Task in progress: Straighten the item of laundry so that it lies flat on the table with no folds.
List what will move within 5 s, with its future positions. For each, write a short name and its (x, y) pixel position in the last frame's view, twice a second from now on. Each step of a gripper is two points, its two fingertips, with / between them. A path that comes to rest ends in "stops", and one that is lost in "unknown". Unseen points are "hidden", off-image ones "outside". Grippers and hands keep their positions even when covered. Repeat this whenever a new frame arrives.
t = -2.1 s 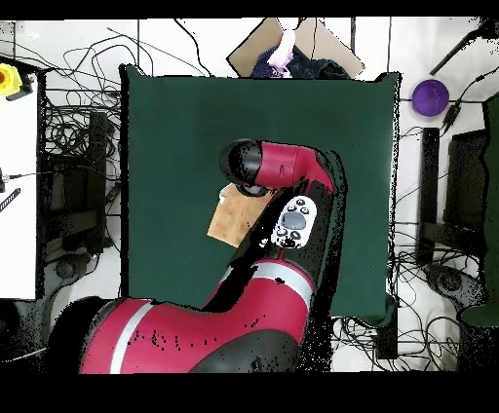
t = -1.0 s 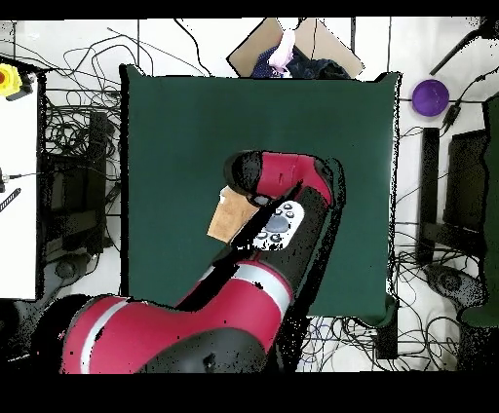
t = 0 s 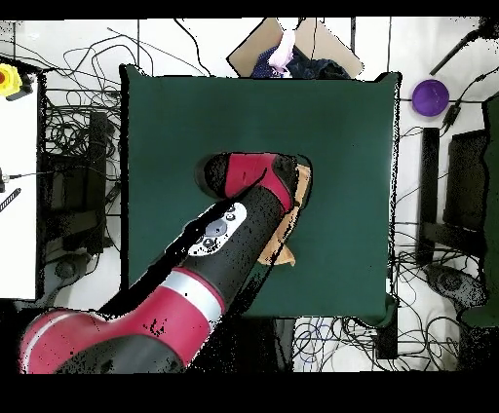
gripper: (287, 196)/(298, 202) (289, 202)/(299, 207) (281, 193)/(291, 198) (277, 178)/(288, 183) (277, 154)/(288, 159) (284, 143)/(295, 148) (287, 151)/(298, 157) (283, 151)/(294, 157) (284, 144)/(295, 150) (278, 144)/(289, 150) (274, 145)/(286, 151)

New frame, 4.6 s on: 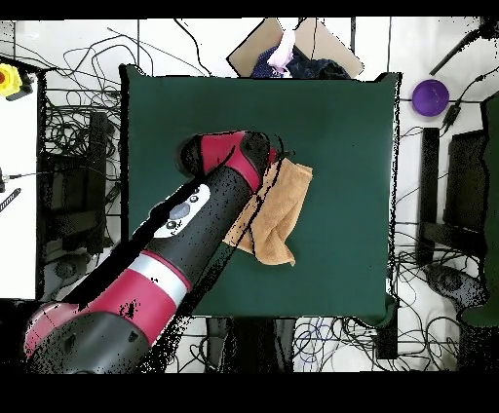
gripper: (275, 145)/(287, 150) (274, 146)/(285, 151) (267, 152)/(277, 157) (261, 158)/(272, 163) (261, 157)/(272, 161) (261, 157)/(271, 161) (263, 161)/(274, 165) (265, 163)/(275, 167) (265, 173)/(275, 177) (263, 169)/(274, 173) (262, 162)/(273, 168)

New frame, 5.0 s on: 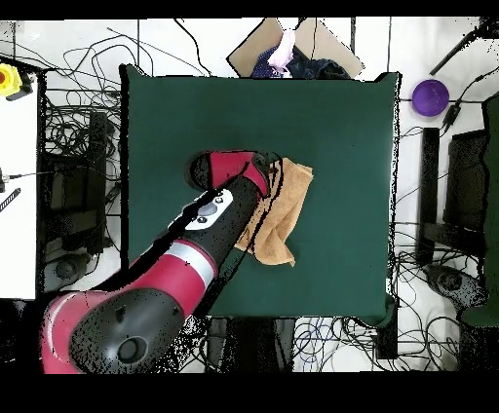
gripper: (262, 162)/(273, 168) (260, 172)/(270, 175) (259, 179)/(269, 183) (265, 175)/(275, 180) (265, 175)/(275, 180) (265, 175)/(275, 180) (265, 175)/(275, 180) (264, 175)/(274, 180) (262, 176)/(272, 182) (262, 181)/(262, 181) (262, 181)/(262, 181)

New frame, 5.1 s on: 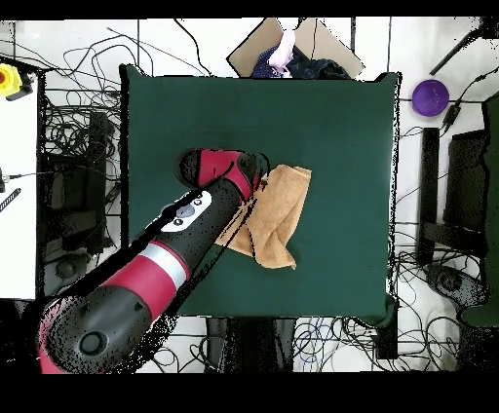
orange towel: (261, 217) (261, 217) (261, 217) (261, 217) (261, 217) (261, 217) (261, 216) (261, 216) (260, 214) (258, 208) (256, 203)
gripper: (262, 181)/(262, 181) (262, 181)/(262, 181) (262, 179)/(262, 179) (262, 177)/(262, 177) (263, 176)/(263, 176) (263, 176)/(263, 176) (262, 176)/(262, 176) (261, 176)/(261, 176) (260, 175)/(260, 175) (249, 166)/(249, 166) (230, 157)/(230, 157)

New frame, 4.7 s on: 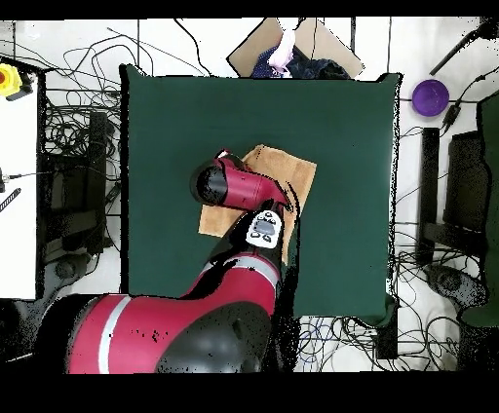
orange towel: (257, 205) (255, 201) (253, 198) (252, 197) (251, 195) (249, 193) (238, 190) (228, 189) (228, 189) (232, 189) (235, 189)
gripper: (241, 162)/(241, 162) (226, 154)/(226, 154) (225, 153)/(225, 153) (225, 153)/(225, 153) (222, 151)/(222, 151) (221, 150)/(221, 150) (202, 156)/(202, 156) (182, 166)/(182, 166) (187, 171)/(187, 171) (196, 168)/(196, 168) (203, 167)/(203, 167)

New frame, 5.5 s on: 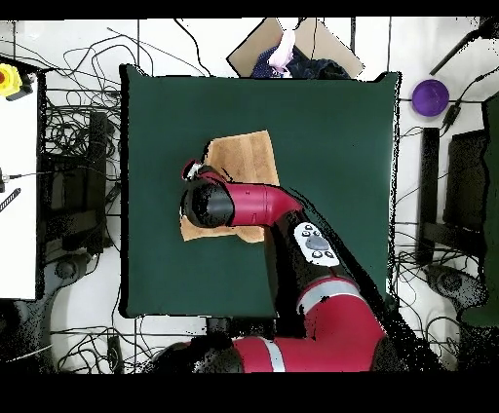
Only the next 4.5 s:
gripper: (203, 169)/(203, 169) (202, 169)/(202, 169) (203, 169)/(203, 169) (201, 169)/(204, 170) (202, 169)/(215, 176) (201, 172)/(214, 179) (224, 170)/(236, 177) (245, 172)/(257, 179) (260, 177)/(271, 184) (270, 191)/(282, 198)

